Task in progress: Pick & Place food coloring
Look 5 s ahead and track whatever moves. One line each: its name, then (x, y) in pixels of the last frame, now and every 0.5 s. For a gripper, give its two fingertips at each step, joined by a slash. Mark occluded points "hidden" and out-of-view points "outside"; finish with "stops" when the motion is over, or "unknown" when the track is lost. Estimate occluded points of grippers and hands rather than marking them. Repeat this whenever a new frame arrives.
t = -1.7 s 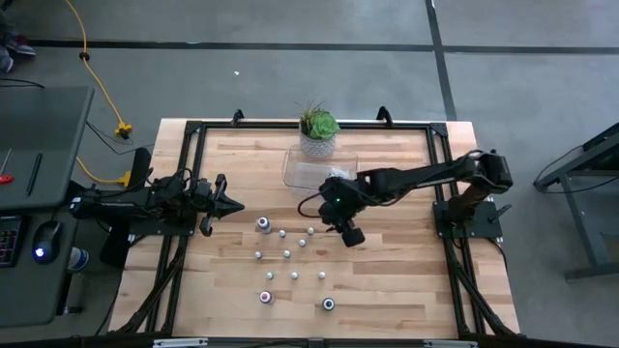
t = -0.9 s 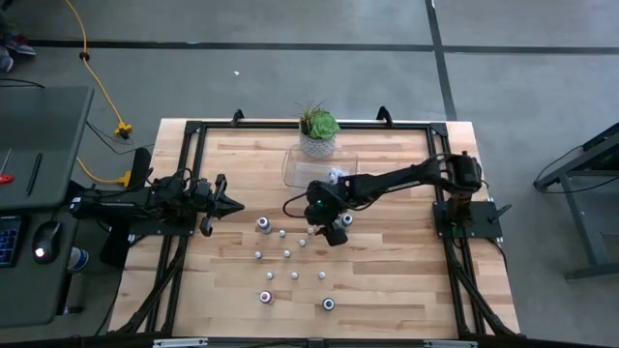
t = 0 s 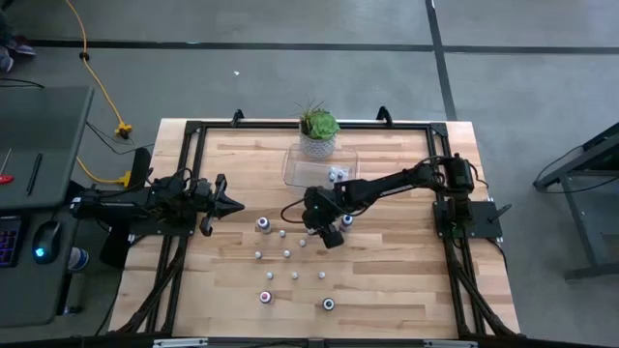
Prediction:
small white-capped bottle: (310, 231) (310, 231) (310, 231) (310, 228) (312, 214) (319, 193) (330, 182) (337, 175) hidden hidden hidden
right gripper: (312, 236)/(307, 223) (312, 235)/(307, 225) (311, 234)/(307, 227) (310, 231)/(308, 226) (310, 217)/(309, 211) (316, 197)/(317, 190) (328, 186)/(330, 179) (336, 181)/(338, 175) stops

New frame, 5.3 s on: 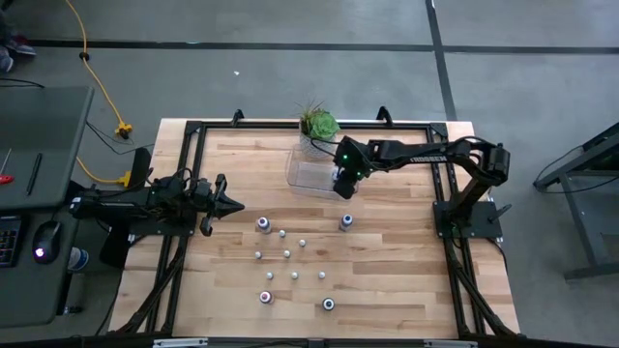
right gripper: (337, 186)/(340, 175) (330, 178)/(334, 166) (317, 190)/(315, 177) (316, 237)/(308, 225) (311, 246)/(302, 235) (306, 249)/(297, 239) (305, 249)/(298, 240) (304, 247)/(299, 242) (304, 247)/(299, 242) (302, 244)/(298, 238) (300, 240)/(296, 235)

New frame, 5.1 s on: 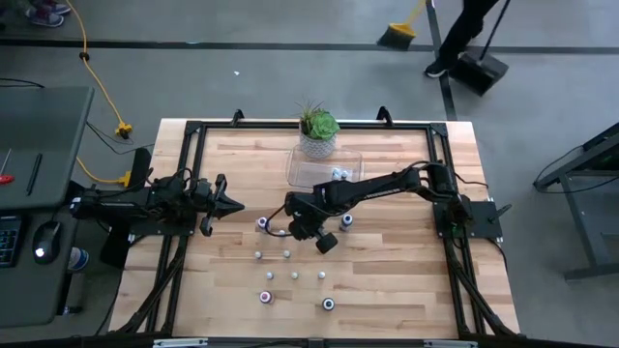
small white-capped bottle: hidden hidden (306, 202) hidden hidden hidden hidden hidden (351, 186) hidden (351, 186)
right gripper: (300, 240)/(296, 234) (301, 224)/(298, 218) (305, 204)/(302, 198) (318, 173)/(318, 167) (329, 178)/(330, 172) (340, 183)/(341, 178) (341, 183)/(344, 175) (329, 183)/(331, 172) (320, 200)/(318, 187) (304, 225)/(300, 212) (290, 240)/(284, 227)

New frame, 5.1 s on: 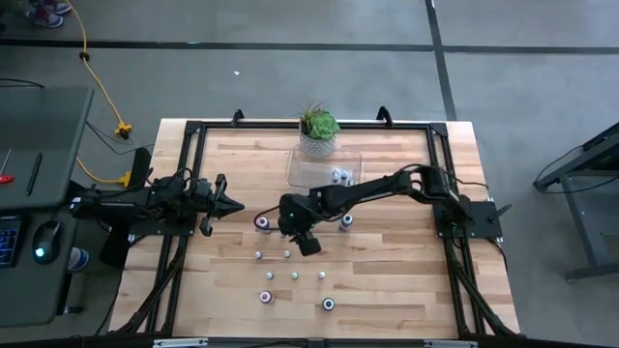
right gripper: (288, 242)/(281, 229) (282, 239)/(278, 227) (281, 238)/(278, 228) (281, 238)/(279, 230) (281, 238)/(279, 231) (281, 238)/(279, 231) (281, 240)/(279, 232) (282, 239)/(279, 232) (283, 238)/(280, 231) (286, 228)/(284, 221) (291, 209)/(289, 202)

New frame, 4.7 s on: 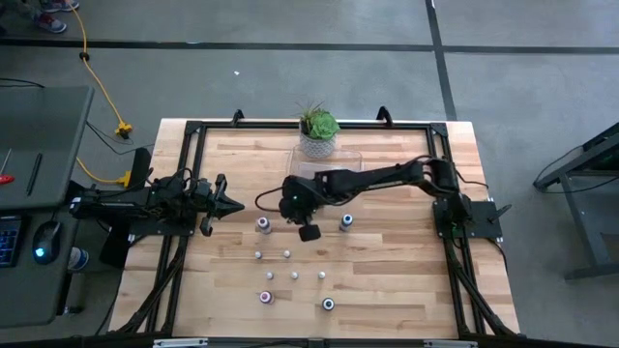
right gripper: (287, 223)/(285, 217) (293, 199)/(292, 192) (313, 175)/(315, 168) (319, 172)/(321, 165) (320, 175)/(322, 169) (320, 177)/(323, 167) (332, 203)/(332, 193) (352, 246)/(347, 236) (372, 290)/(362, 280) (358, 287)/(349, 278) (333, 280)/(326, 269)

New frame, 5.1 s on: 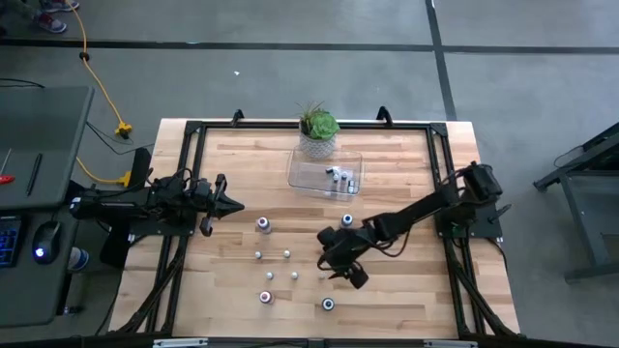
small white-capped bottle: (321, 276) (321, 276) (321, 276) (321, 276) (321, 276) (322, 275) (316, 260) (306, 241) hidden hidden hidden
right gripper: (328, 278)/(321, 267) (329, 278)/(320, 265) (327, 281)/(318, 268) (325, 283)/(316, 270) (323, 281)/(317, 272) (322, 279)/(318, 273) (316, 264)/(312, 258) (306, 216)/(305, 210) (309, 175)/(311, 169) (317, 175)/(320, 169) (319, 176)/(322, 170)

